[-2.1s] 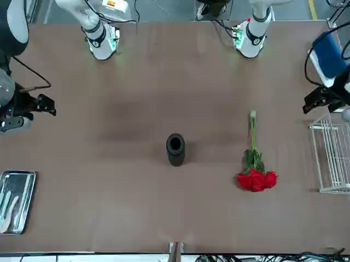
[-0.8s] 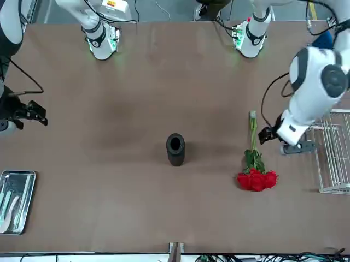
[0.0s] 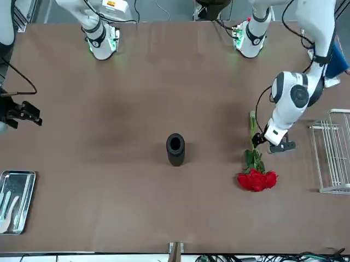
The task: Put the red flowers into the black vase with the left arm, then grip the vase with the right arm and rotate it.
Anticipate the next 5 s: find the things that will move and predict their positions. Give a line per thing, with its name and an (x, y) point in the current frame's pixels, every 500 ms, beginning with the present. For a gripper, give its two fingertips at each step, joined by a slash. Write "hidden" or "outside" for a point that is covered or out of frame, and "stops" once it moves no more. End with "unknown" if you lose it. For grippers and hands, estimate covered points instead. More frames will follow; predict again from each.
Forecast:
red rose bouquet: (256, 162) (256, 162) (256, 162) (258, 162) (264, 164) (276, 169) (293, 169) (296, 160) (272, 143) (240, 126) (212, 117)
left gripper: (41, 126)/(42, 121) (43, 126)/(44, 121) (44, 126)/(45, 121) (48, 125)/(49, 120) (50, 124)/(50, 119) (47, 122)/(48, 117) (44, 121)/(45, 117) (40, 122)/(41, 117) (38, 123)/(39, 118) (40, 124)/(41, 119) (42, 123)/(44, 118)
right gripper: (252, 141)/(257, 146) (249, 144)/(257, 146) (248, 145)/(256, 146) (252, 146)/(257, 146) (255, 148)/(260, 146) (261, 151)/(266, 148) (267, 152)/(272, 146) (258, 149)/(262, 143) (230, 144)/(235, 140) (205, 138)/(212, 135) (186, 133)/(194, 131)

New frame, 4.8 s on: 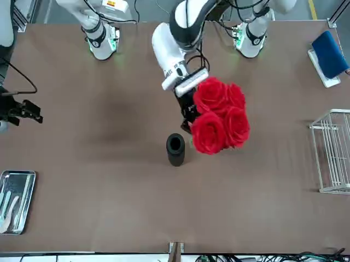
red rose bouquet: (220, 116) (200, 117) (189, 115) (187, 117) (183, 112) (184, 110) (185, 109) (185, 112) (184, 118) (182, 124) (180, 126)
left gripper: (42, 123)/(43, 118) (44, 122)/(45, 117) (46, 122)/(47, 117) (46, 122)/(47, 117) stops
right gripper: (191, 134)/(199, 132) (178, 132)/(185, 129) (172, 129)/(179, 127) (171, 132)/(178, 129) (168, 127)/(176, 125) (169, 125)/(176, 123) (169, 125)/(177, 123) (170, 127)/(177, 125) (170, 132)/(178, 130) (170, 137)/(178, 135) (170, 138)/(177, 136)

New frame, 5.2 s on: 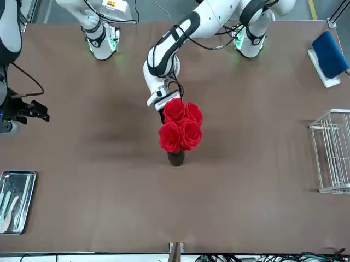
red rose bouquet: (180, 127) (180, 126) (178, 125) (176, 125) (175, 125) (175, 124) (174, 124) stops
left gripper: (49, 122)/(49, 117) (49, 122)/(49, 117) (49, 122)/(50, 117) (50, 122)/(51, 117) (50, 122)/(51, 117) (50, 122)/(51, 117) (51, 121)/(52, 117) (52, 121)/(52, 116) (54, 121)/(54, 116) (57, 121)/(58, 116) (61, 121)/(61, 116)
right gripper: (170, 139)/(177, 136) (170, 138)/(177, 136) (166, 138)/(180, 134) (162, 138)/(184, 132) (161, 137)/(184, 131) (161, 135)/(184, 128) (158, 129)/(182, 120) (155, 123)/(180, 111) (160, 113)/(184, 99) (171, 100)/(192, 85) (181, 88)/(201, 70)

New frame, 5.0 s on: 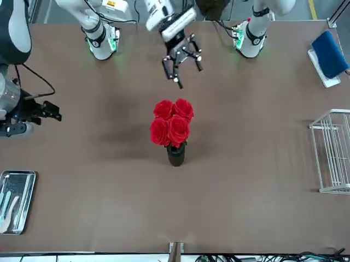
red rose bouquet: (172, 124) (172, 124) (172, 124) (175, 124) (177, 125) (178, 126) (178, 126) (173, 129) (167, 135) (167, 130) (166, 118)
black vase: (176, 150) (176, 150) (176, 150) (176, 150) (176, 150) (176, 150) (176, 150) (179, 148) (184, 144) (180, 144) (171, 146)
left gripper: (61, 121)/(61, 116) (91, 133)/(91, 128) (127, 142)/(126, 136) (160, 139)/(157, 131) (174, 139)/(170, 129) (177, 145)/(175, 134) (177, 150)/(179, 138) (178, 150)/(180, 139) (179, 149)/(182, 137) (175, 148)/(180, 137) (163, 148)/(174, 141)
right gripper: (181, 88)/(201, 70) (241, 117)/(256, 90) (260, 130)/(256, 121) (281, 123)/(281, 126) (287, 119)/(290, 127) (285, 116)/(287, 123) (286, 114)/(287, 121) (289, 113)/(291, 119) (292, 112)/(294, 118) stops

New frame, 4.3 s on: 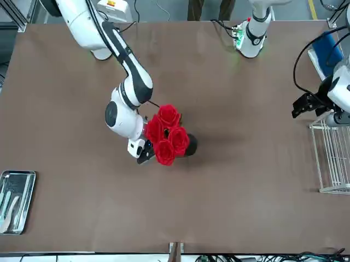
red rose bouquet: (167, 135) (167, 123) (166, 111) (165, 110) (164, 112) (163, 115) (160, 117) (158, 120) stops
black vase: (184, 143) (175, 145) (165, 147) (161, 149) (160, 150) (160, 151) (159, 151) (159, 151) stops
left gripper: (179, 148)/(183, 136) (168, 148)/(177, 140) (156, 148)/(171, 144) (152, 150)/(169, 147) (151, 153)/(169, 148) (149, 151)/(168, 148) (146, 147)/(166, 148) (143, 143)/(165, 147) (139, 132)/(158, 141) (124, 126)/(136, 134) (86, 133)/(90, 132)

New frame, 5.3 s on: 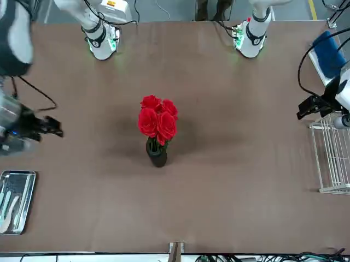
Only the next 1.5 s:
left gripper: (62, 137)/(61, 131) (55, 128)/(55, 123) (48, 120)/(49, 115) (42, 111)/(43, 106)

